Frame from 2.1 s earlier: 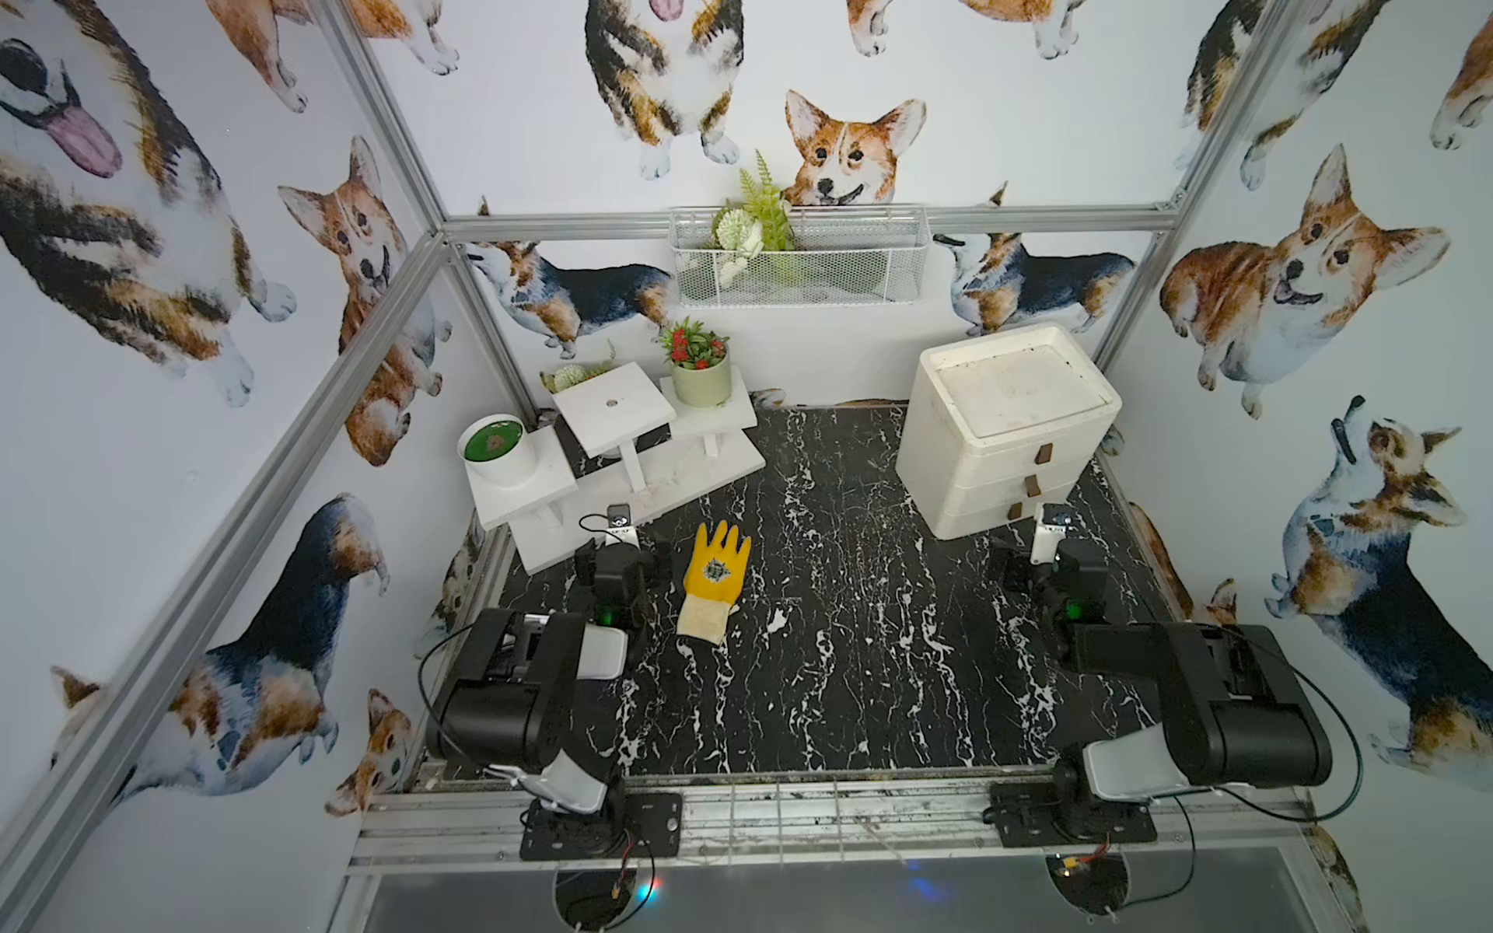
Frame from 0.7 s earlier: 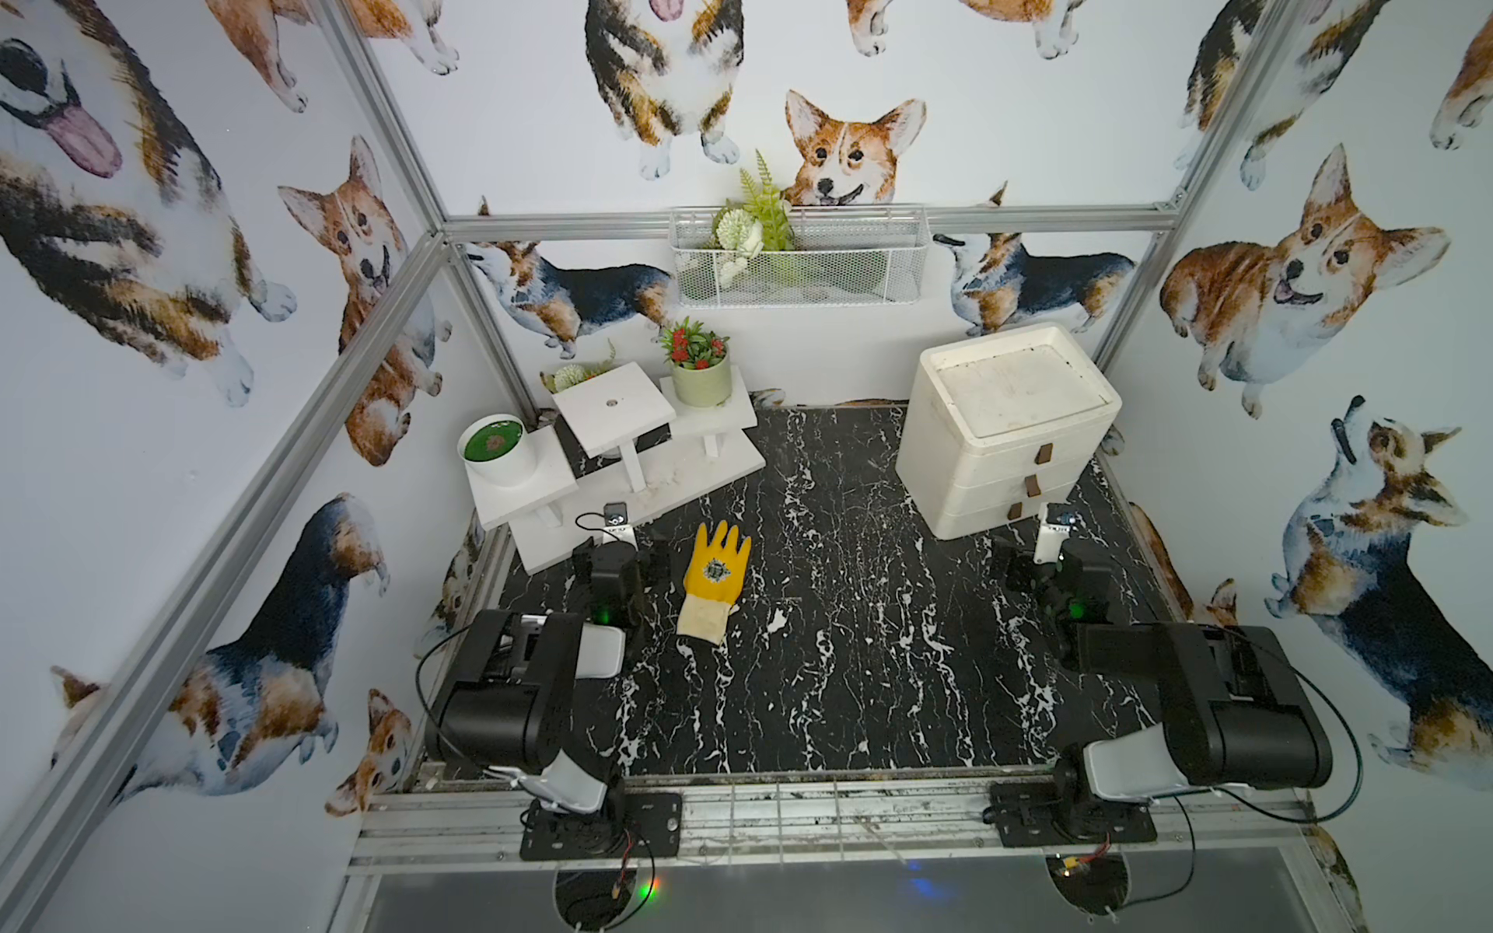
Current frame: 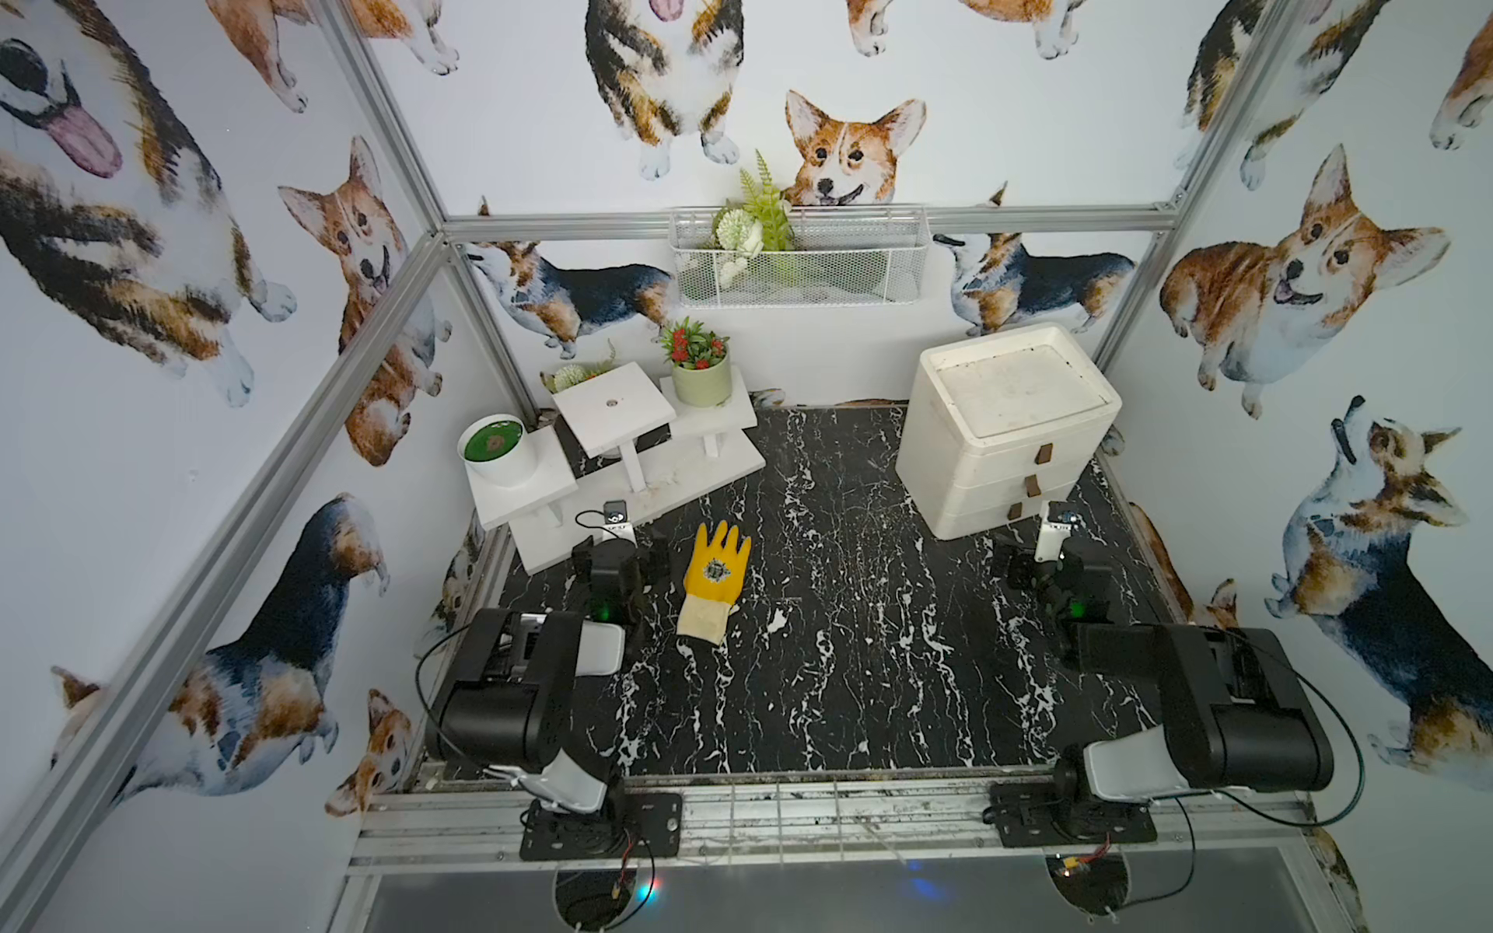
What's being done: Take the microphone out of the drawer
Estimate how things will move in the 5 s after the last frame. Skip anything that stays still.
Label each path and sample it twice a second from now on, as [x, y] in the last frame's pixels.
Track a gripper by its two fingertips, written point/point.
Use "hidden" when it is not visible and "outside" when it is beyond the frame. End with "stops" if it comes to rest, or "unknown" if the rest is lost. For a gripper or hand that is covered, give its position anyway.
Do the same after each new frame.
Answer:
white drawer cabinet: [1008, 429] [1008, 429] [1008, 429] [1008, 429] [1008, 429] [1003, 431] [960, 444] [894, 469] [870, 478] stops
white drawer with brown tab: [1033, 446] [1033, 446] [1033, 446] [1033, 446] [1033, 446] [1028, 447] [982, 461] [918, 488] [893, 499] stops
robot's left gripper: [592, 535]/[649, 527] [595, 523]/[655, 515] [584, 522]/[643, 496] [638, 554]/[684, 522] [650, 567]/[693, 535] [650, 571]/[692, 539] [647, 562]/[689, 528] [643, 550]/[686, 515] [649, 536]/[694, 502] [690, 519]/[738, 492] [722, 516]/[774, 494]
robot's right gripper: [995, 537]/[1051, 543] [1042, 503]/[1100, 526] [1048, 442]/[1096, 463] [950, 409]/[993, 416] [933, 415]/[971, 410] [942, 423]/[951, 421] [881, 442]/[891, 439] [817, 478]/[827, 475] [787, 486]/[822, 477] [938, 483]/[963, 508] [924, 505]/[932, 527]

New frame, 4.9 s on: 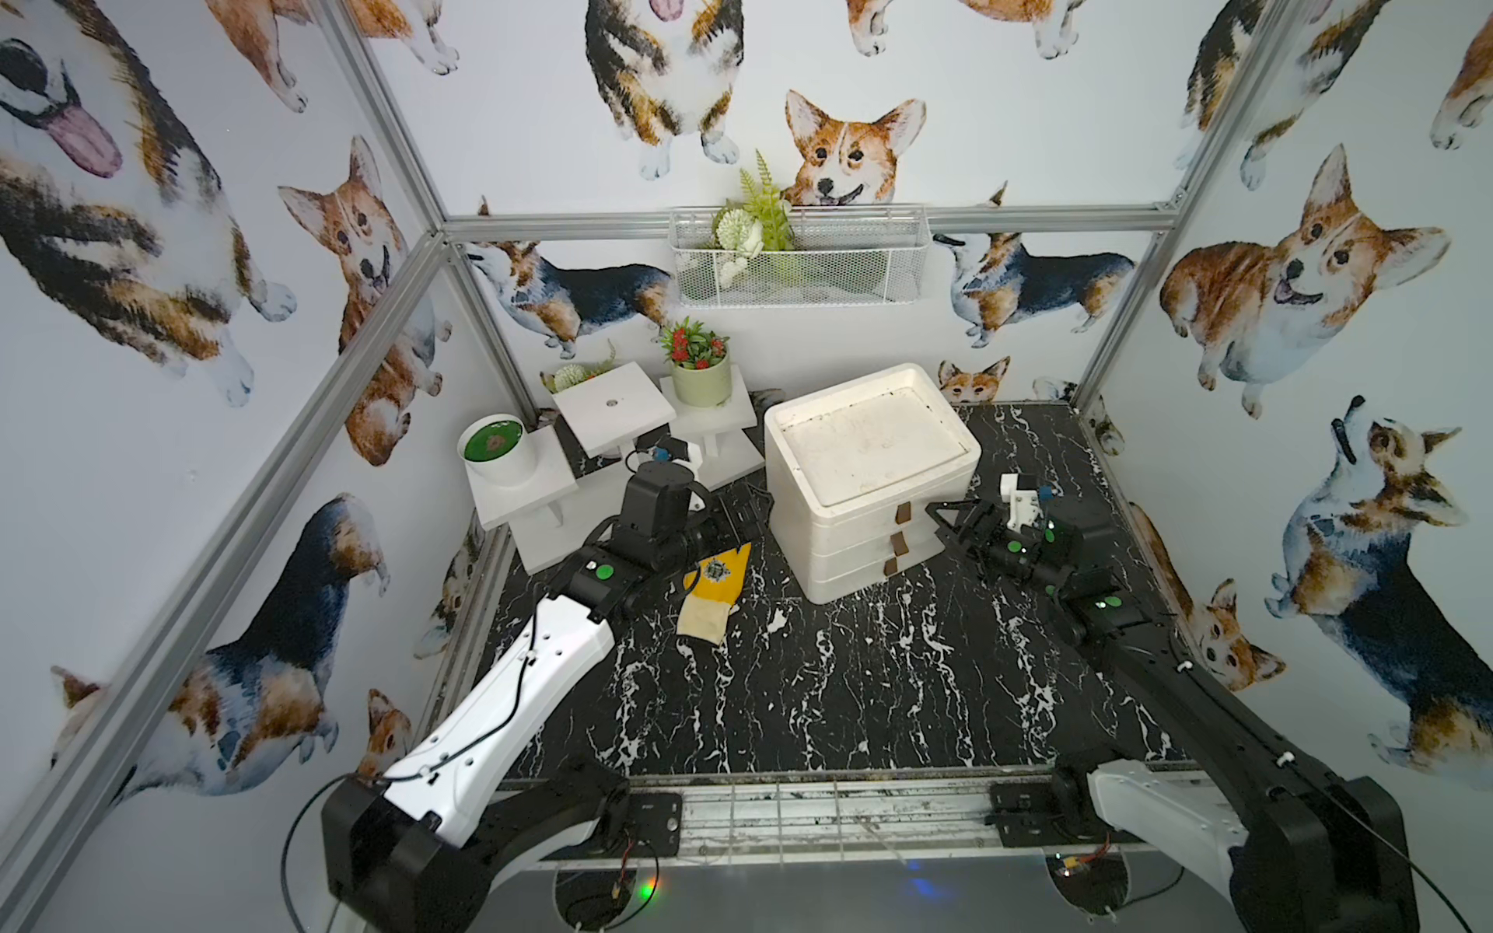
white drawer with brown tab: [893, 499] [893, 499] [893, 499] [892, 499] [895, 519] [905, 539] [909, 549] [906, 557] stops
gold microphone: hidden hidden hidden hidden [891, 508] [903, 527] [909, 541] [903, 549] stops
orange microphone: hidden hidden hidden hidden [889, 490] [896, 504] [902, 515] [897, 523] stops
robot's left gripper: [719, 516]/[770, 494] [726, 515]/[778, 494] [719, 515]/[773, 493] [715, 518]/[769, 497] [734, 471]/[786, 451] [774, 452]/[808, 445] [783, 456]/[806, 453] [787, 444]/[797, 442] stops
robot's right gripper: [929, 507]/[938, 531] [900, 503]/[906, 519] [900, 510]/[904, 521] [899, 509]/[899, 510] [916, 531]/[916, 532] [935, 568]/[936, 569] [942, 584]/[943, 585] [939, 603]/[940, 604] [942, 600]/[951, 612] [949, 560]/[967, 567] [917, 540]/[937, 536]

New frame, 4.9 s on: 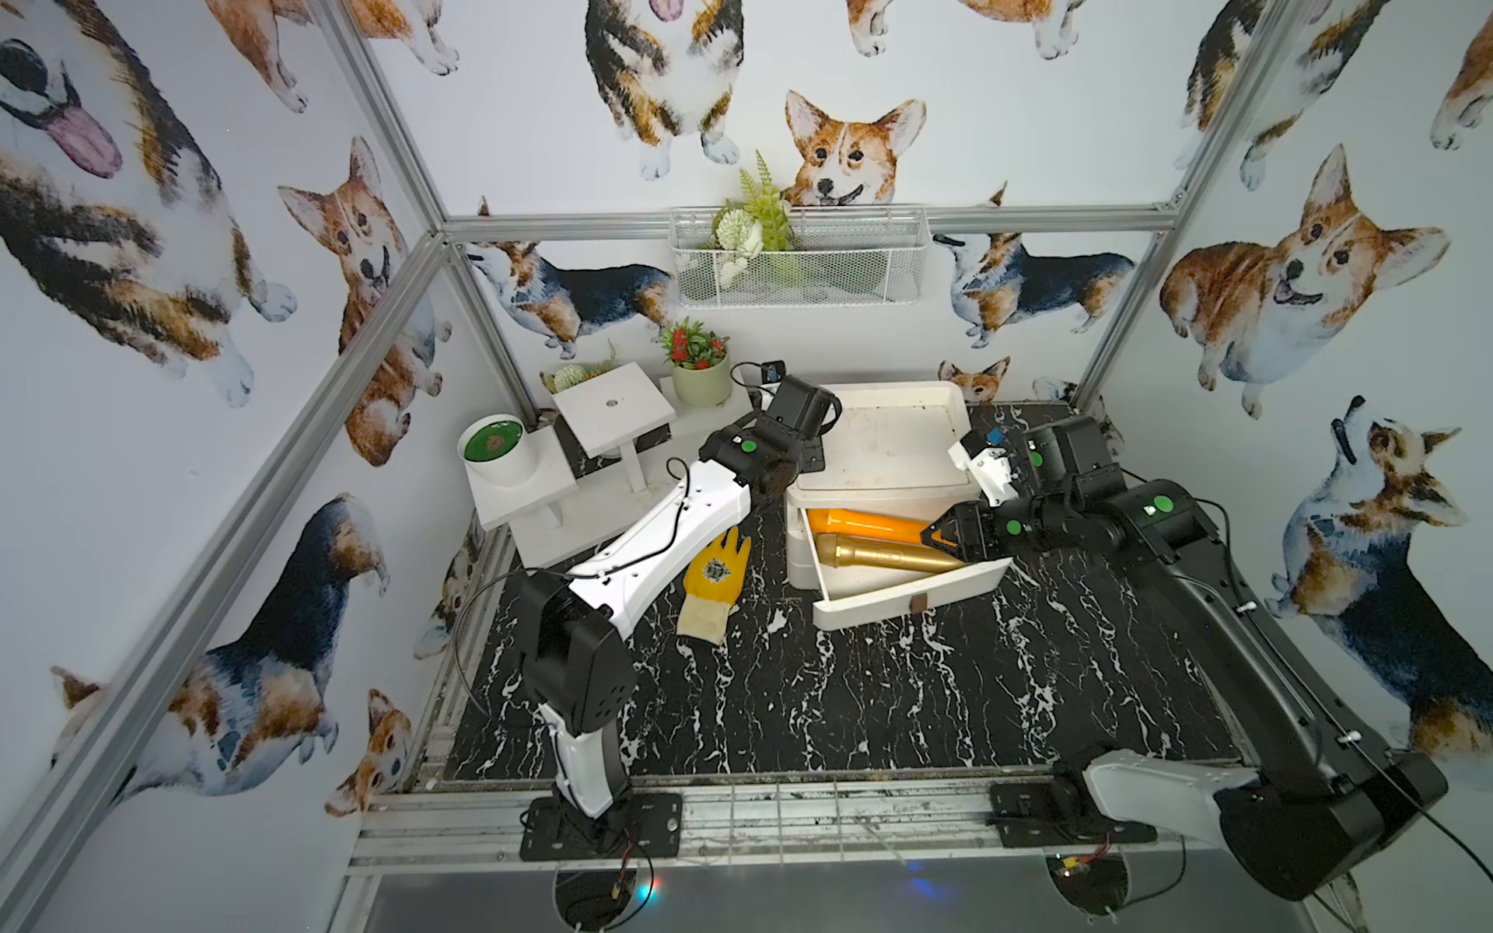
gold microphone: [893, 555] [893, 555] [892, 555] [891, 555] [882, 564] [882, 560] [887, 540] [889, 512] [935, 461] [1042, 467] [1046, 512]
robot's right gripper: [923, 536]/[943, 533] [878, 559]/[897, 544] [864, 571]/[881, 545] [860, 573]/[872, 546] [856, 573]/[862, 555] [857, 567]/[865, 547] [862, 552]/[873, 532] [864, 512]/[878, 496] [909, 449]/[929, 436] [1037, 436]/[1064, 435] [1034, 491]/[1056, 495]

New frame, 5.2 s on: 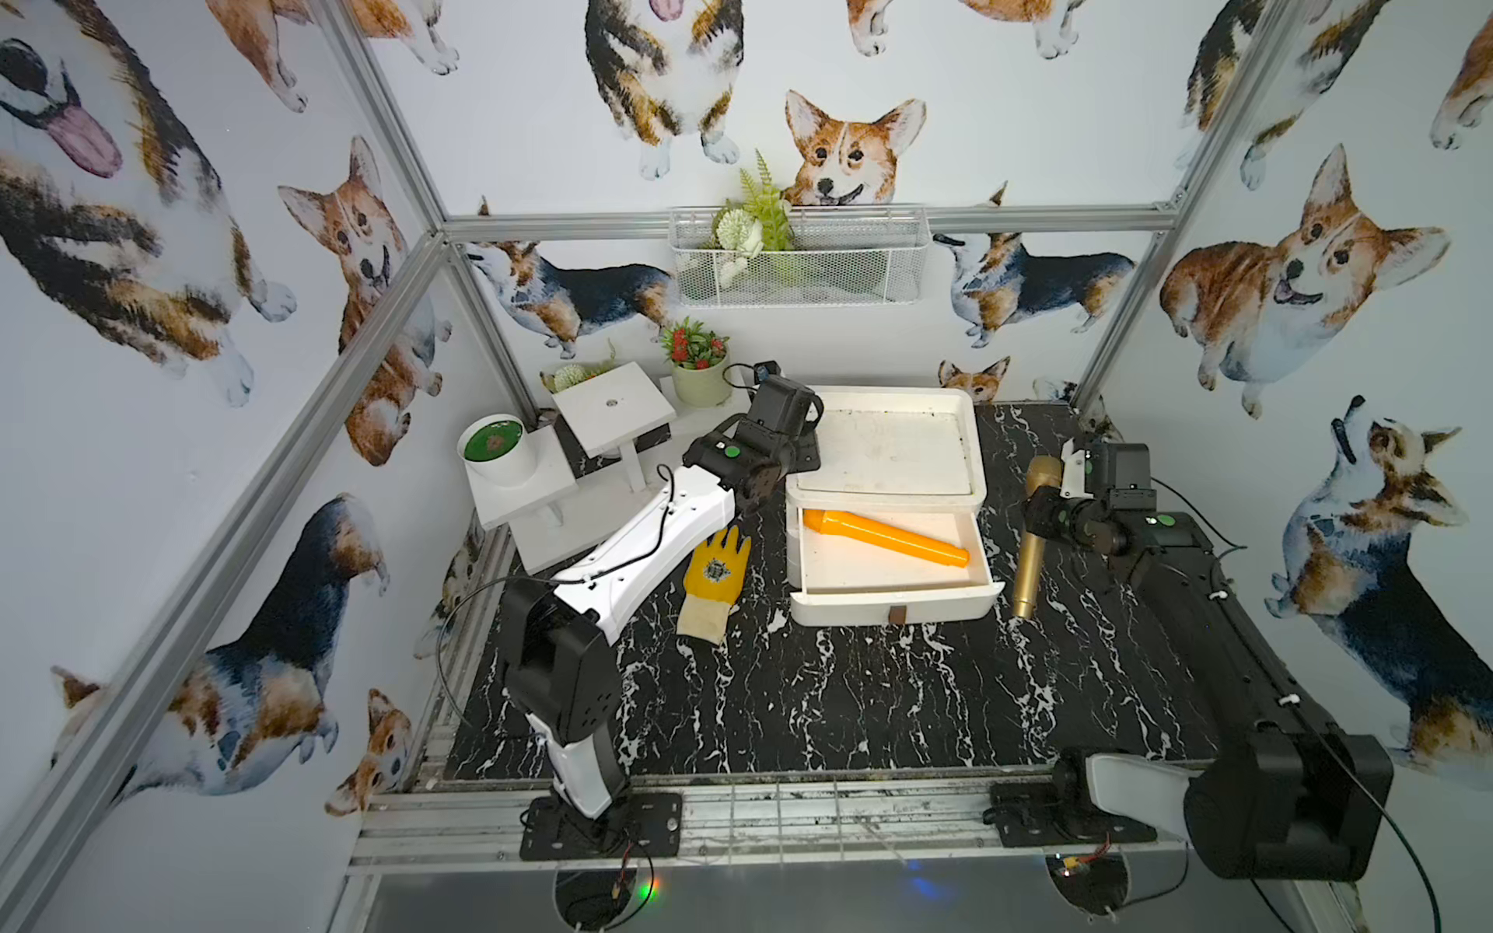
gold microphone: [1036, 532] [1009, 550] [997, 563] stops
robot's right gripper: [1025, 506]/[1045, 512] [998, 521]/[1016, 528] [988, 540]/[1005, 549] [987, 543]/[1005, 554] [982, 535]/[1009, 552] [997, 489]/[1031, 507] [1002, 452]/[1038, 463] [912, 508]/[941, 495] [867, 546]/[894, 525] [865, 565]/[889, 533] [877, 570]/[896, 533]

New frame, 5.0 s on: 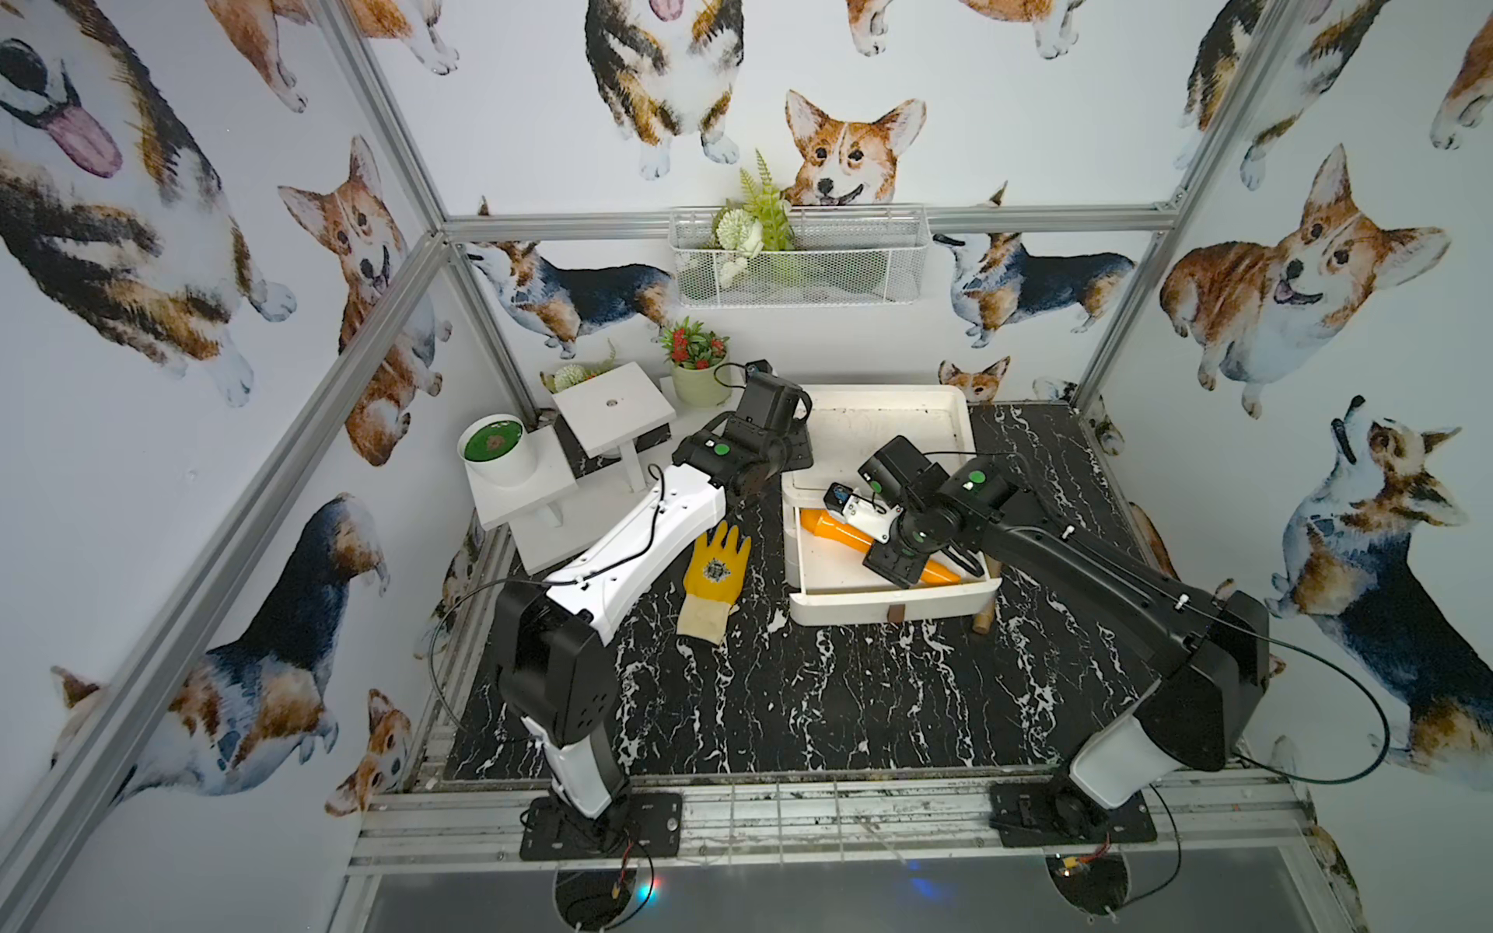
orange microphone: [877, 546] [879, 547] [887, 550] [887, 549] [902, 524] [931, 478] [1007, 464] [1067, 500] [1053, 545] [1036, 567] [1018, 567]
robot's right gripper: [877, 570]/[896, 533] [882, 560]/[889, 544] [889, 566]/[897, 546] [891, 569]/[898, 547] [892, 551]/[902, 529] [923, 502]/[939, 484] [998, 472]/[1020, 467] [1046, 507]/[1067, 515] [1034, 550]/[1052, 561] [1021, 570]/[1037, 582] [1001, 568]/[1016, 580]

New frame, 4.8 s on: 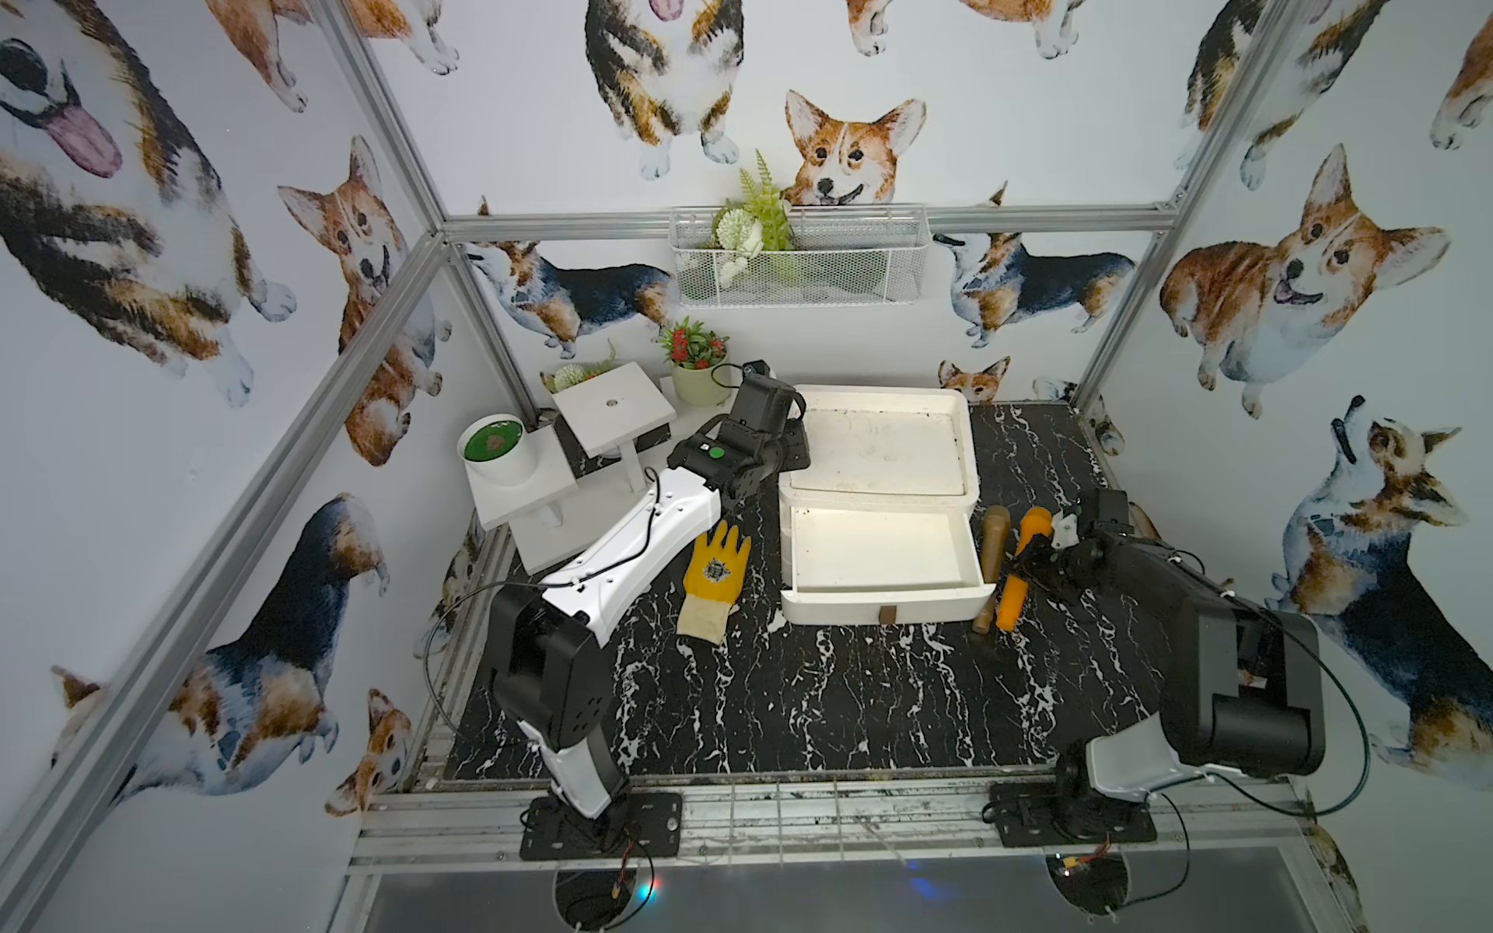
white drawer with brown tab: [887, 562] [887, 562] [887, 562] [887, 562] [887, 562] [886, 562] [885, 562] [884, 562] [886, 560] [888, 546] [885, 523]
gold microphone: [992, 567] [980, 562] hidden hidden hidden hidden hidden hidden hidden [956, 562] [956, 562]
robot's right gripper: [1008, 568]/[1024, 580] [997, 568]/[1011, 579] [993, 564]/[1015, 581] [1007, 549]/[1030, 565] [1021, 514]/[1030, 517] [988, 495]/[990, 495] [901, 560]/[903, 559] [888, 614]/[889, 612] [879, 611]/[881, 609] [880, 601]/[881, 599] [875, 571]/[876, 569]

